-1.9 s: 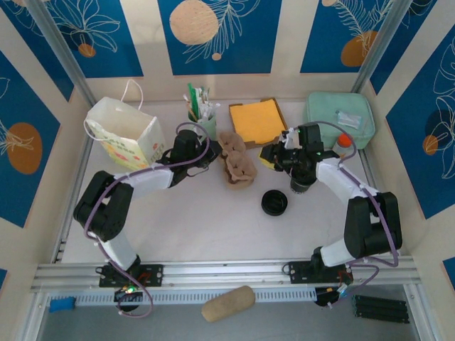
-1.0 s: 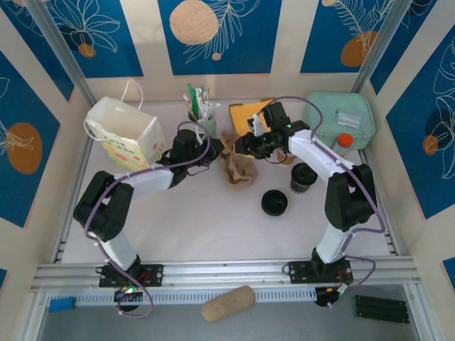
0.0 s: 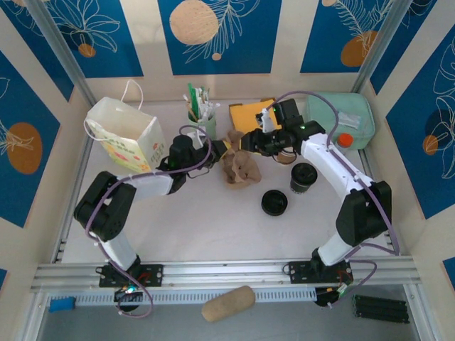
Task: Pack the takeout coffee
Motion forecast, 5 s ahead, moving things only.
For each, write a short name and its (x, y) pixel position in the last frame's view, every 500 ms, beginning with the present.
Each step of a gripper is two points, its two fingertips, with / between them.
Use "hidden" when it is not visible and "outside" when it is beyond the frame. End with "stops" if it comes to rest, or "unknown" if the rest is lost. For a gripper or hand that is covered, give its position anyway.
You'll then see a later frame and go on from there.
white printed paper bag: (127, 134) (127, 134) (127, 134) (127, 134) (127, 134) (127, 134) (127, 134) (128, 136) (129, 136) (129, 136) (135, 140)
brown pulp cup carrier: (242, 157) (242, 157) (242, 157) (242, 155) (243, 154) (243, 154) (243, 153) (243, 150) (244, 148) (246, 148) (247, 147)
robot's left gripper: (229, 146)/(229, 146) (229, 146)/(229, 146) (230, 146)/(230, 146) (230, 144)/(230, 143) (231, 142)/(231, 142) (230, 143)/(232, 139) (225, 141)/(229, 134) (190, 99)/(208, 94) (141, 114)/(170, 112) (139, 122)/(167, 121) (151, 130)/(177, 131)
robot's right gripper: (241, 148)/(249, 150) (240, 157)/(249, 158) (241, 155)/(251, 157) (240, 155)/(249, 157) (240, 155)/(245, 157) (241, 156)/(246, 157) (243, 155)/(248, 156) (243, 151)/(248, 152) (244, 150)/(248, 151) (248, 149)/(252, 151) (249, 148)/(253, 150)

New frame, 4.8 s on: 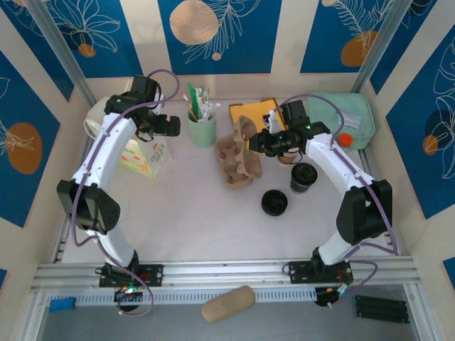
white printed paper bag: (129, 136) (144, 146) (160, 155) (175, 164) (183, 173) (187, 174) stops
brown pulp cup carrier: (247, 147) (247, 147) (247, 147) (247, 146) (247, 146) (248, 141) (241, 131) (221, 130) (196, 136) (181, 142) (179, 146)
robot's left gripper: (146, 129)/(173, 130) (158, 136)/(183, 138) (181, 153)/(204, 158) (196, 165)/(219, 173) (204, 178)/(226, 187) (204, 165)/(227, 175) (144, 149)/(175, 153) (125, 166)/(155, 162) (126, 164)/(148, 159) (141, 164)/(150, 163) (149, 163)/(149, 163)
robot's right gripper: (249, 148)/(253, 150) (248, 148)/(252, 149) (248, 147)/(252, 149) (248, 147)/(252, 149) (248, 147)/(252, 149) (249, 146)/(253, 147) (245, 130)/(250, 130) (206, 131)/(212, 128) (179, 141)/(185, 136) (181, 146)/(187, 142) (180, 149)/(186, 145)

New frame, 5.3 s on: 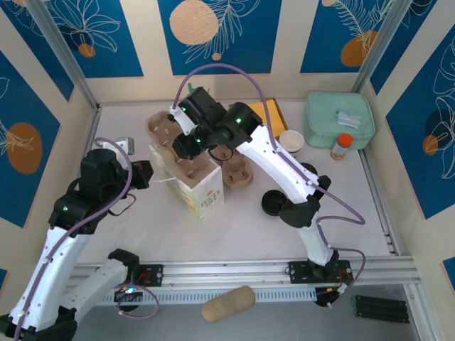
white printed paper bag: (187, 174) (187, 174) (187, 175) (189, 177) (191, 179) (193, 180) (194, 180) stops
brown pulp cup carrier: (178, 147) (178, 151) (182, 154) (186, 161) (189, 167) (192, 171) (194, 175) (195, 177) (196, 179) (197, 181) (198, 184)
robot's right gripper: (179, 150)/(184, 146) (177, 153)/(182, 150) (184, 154)/(189, 151) (187, 160)/(192, 156) (190, 167)/(194, 163) (194, 171)/(198, 167) (195, 176)/(199, 172) (196, 179)/(200, 176) (197, 182)/(201, 179) (198, 185)/(202, 182) (200, 190)/(204, 187)

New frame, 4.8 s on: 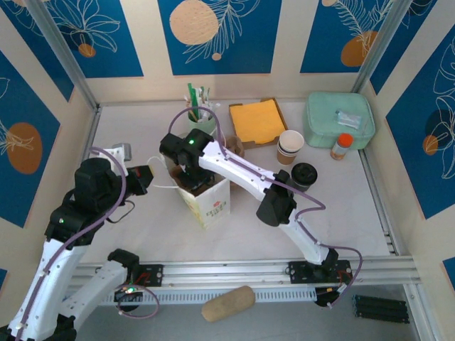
robot's right gripper: (199, 186)/(203, 184) (202, 194)/(205, 191) (203, 201)/(206, 198) (198, 203)/(207, 198) (186, 195)/(201, 186) (180, 184)/(196, 175) (180, 177)/(195, 168) (182, 174)/(193, 167) (185, 176)/(197, 168) (187, 176)/(198, 167) (189, 172)/(200, 164)

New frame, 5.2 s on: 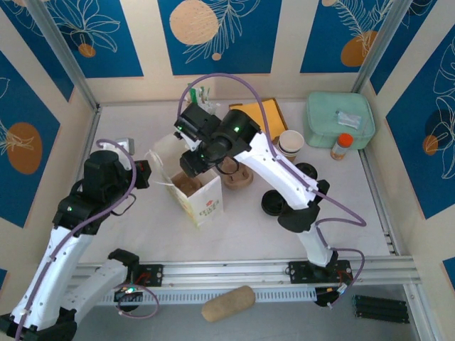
robot's left gripper: (146, 163)/(147, 163) (144, 163)/(146, 163) (133, 158)/(152, 155) (139, 145)/(164, 143) (152, 139)/(175, 136) (159, 136)/(181, 134) (161, 135)/(182, 132) stops
robot's right gripper: (191, 168)/(203, 160) (192, 166)/(204, 157) (210, 149)/(225, 141) (269, 141)/(298, 142) (303, 155)/(324, 166) (296, 163)/(316, 169) (296, 169)/(317, 173) (295, 171)/(316, 174) stops

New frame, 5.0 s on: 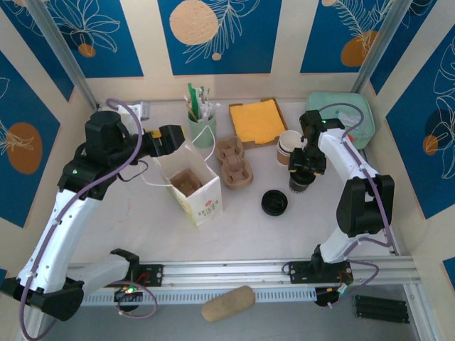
black lidded coffee cup: (301, 178) (299, 174) (282, 153) (240, 140) (203, 135) (188, 156) (187, 172) (187, 178) (188, 181) (189, 184) (190, 186)
robot's left gripper: (162, 133)/(183, 130) (162, 133)/(183, 130) (149, 138)/(174, 135) (130, 160)/(157, 156) (123, 168)/(150, 163) (129, 168)/(149, 164) (145, 164)/(147, 164) (147, 164)/(148, 164) (150, 164)/(150, 164) stops
robot's right gripper: (296, 171)/(313, 173) (293, 168)/(310, 170) (278, 149)/(296, 149) (250, 125)/(269, 121) (206, 136)/(224, 126) (183, 157)/(200, 148) (183, 170)/(199, 161) (181, 179)/(197, 170) (182, 184)/(197, 174) (182, 186)/(197, 177) (184, 188)/(199, 178)

